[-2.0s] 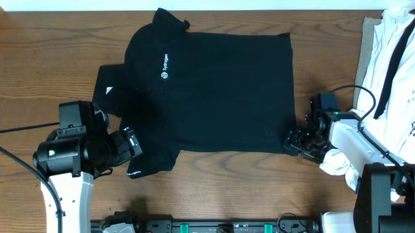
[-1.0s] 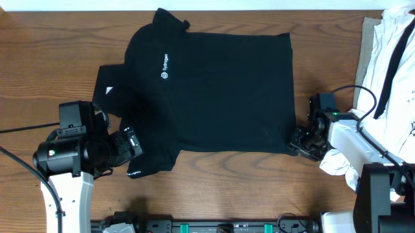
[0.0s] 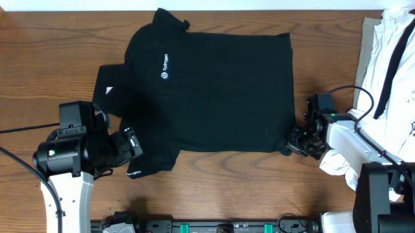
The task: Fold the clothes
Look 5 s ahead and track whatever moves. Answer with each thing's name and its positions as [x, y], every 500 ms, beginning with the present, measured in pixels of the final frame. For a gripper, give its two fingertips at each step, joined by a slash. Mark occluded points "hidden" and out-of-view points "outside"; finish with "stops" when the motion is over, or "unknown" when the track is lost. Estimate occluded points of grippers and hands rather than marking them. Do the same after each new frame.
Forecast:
black polo shirt: [198, 93] [198, 93] [198, 93] [198, 93] [198, 93] [198, 94] [199, 96] [199, 98] [202, 106] [202, 103] [202, 88]
robot's left gripper: [109, 159]/[140, 144] [117, 168]/[147, 153] [124, 170]/[149, 156] [133, 171]/[141, 167] [124, 174]/[141, 164] [128, 177]/[137, 172] [140, 175]/[141, 174] [144, 172]/[145, 172] [150, 183]/[151, 183] [145, 167]/[145, 167] [143, 125]/[143, 125]
robot's right gripper: [292, 149]/[292, 149] [292, 149]/[292, 149] [292, 149]/[292, 149] [292, 149]/[292, 149] [291, 148]/[292, 149] [292, 148]/[292, 148] [300, 152]/[300, 152] [308, 142]/[308, 142] [315, 145]/[315, 145] [319, 135]/[319, 135] [320, 108]/[320, 108]

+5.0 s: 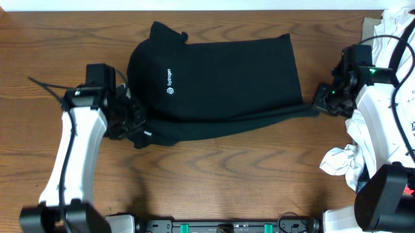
robot's left gripper: [143, 125]/[143, 125] [141, 93]/[142, 93] [146, 92]/[147, 92] [135, 93]/[135, 93] [131, 91]/[132, 90] [115, 93]/[139, 82] [133, 111]/[134, 111] [139, 121]/[139, 120] [140, 124]/[140, 124] [137, 125]/[137, 125] [137, 131]/[138, 131]
robot's right gripper: [320, 108]/[320, 108] [315, 93]/[315, 93] [307, 92]/[307, 92] [298, 79]/[298, 79] [297, 74]/[300, 75] [290, 76]/[312, 78] [288, 87]/[288, 87] [281, 104]/[281, 104] stops

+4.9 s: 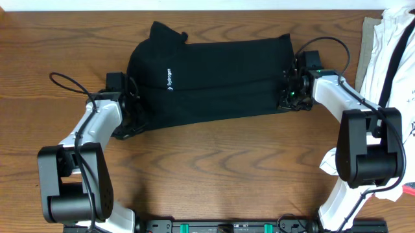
black polo shirt: [201, 82] [203, 83] [210, 86] [215, 91] [217, 95] stops
robot's left gripper: [137, 129]/[138, 128] [134, 134]/[134, 133] [129, 151]/[130, 151] [124, 138]/[125, 138] [122, 130]/[124, 129] [145, 135]/[146, 134] [167, 123]/[167, 123] [169, 115]/[169, 115] [168, 116]/[168, 116] [164, 120]/[165, 119] [143, 124]/[143, 124]
robot's right gripper: [282, 107]/[282, 107] [284, 110]/[284, 110] [289, 124]/[289, 124] [292, 135]/[292, 135] [296, 128]/[296, 128] [294, 122]/[294, 122] [292, 125]/[292, 125] [290, 132]/[290, 132] [286, 126]/[286, 126] [236, 109]/[236, 109] [207, 108]/[207, 108]

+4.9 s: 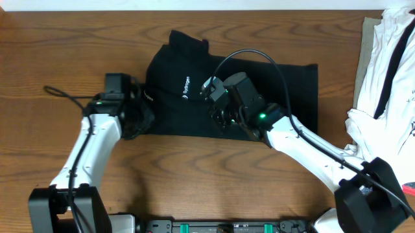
robot's left gripper: [147, 122]/[148, 121] [139, 131]/[139, 130] stops
robot's right gripper: [208, 109]/[208, 109] [205, 115]/[205, 115] [202, 107]/[202, 107] [207, 93]/[207, 93] [209, 93]/[209, 93] [210, 108]/[210, 108] [210, 110]/[210, 110] [223, 92]/[223, 92] [240, 90]/[240, 90] [252, 116]/[252, 116] [260, 110]/[260, 110]

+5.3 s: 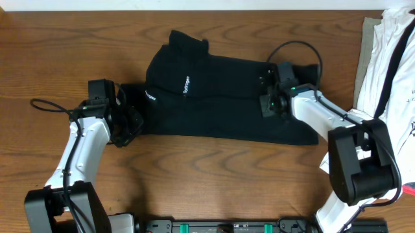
robot's left gripper: [140, 128]/[141, 128] [140, 128]/[141, 128] [140, 128]/[141, 128] [140, 128]/[141, 128] [140, 128]/[141, 128] [141, 128]/[141, 128] [150, 114]/[151, 114] [167, 112]/[167, 112] [182, 100]/[183, 100] [179, 103]/[182, 104] [173, 100]/[191, 107]
robot's right gripper: [270, 104]/[270, 104] [282, 106]/[282, 106] [285, 116]/[285, 116] [290, 121]/[290, 121] [304, 106]/[304, 106] [311, 106]/[312, 106] [296, 105]/[327, 108] stops

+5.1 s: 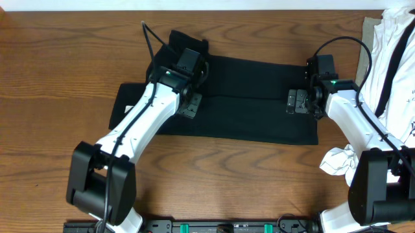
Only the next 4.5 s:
robot's left gripper: [175, 101]/[189, 107] [179, 105]/[189, 110] [180, 106]/[190, 111] [178, 107]/[188, 113] [179, 108]/[185, 112] [184, 102]/[185, 103] [183, 87]/[186, 89] [182, 77]/[189, 80] [175, 71]/[191, 77] [116, 71]/[136, 72]

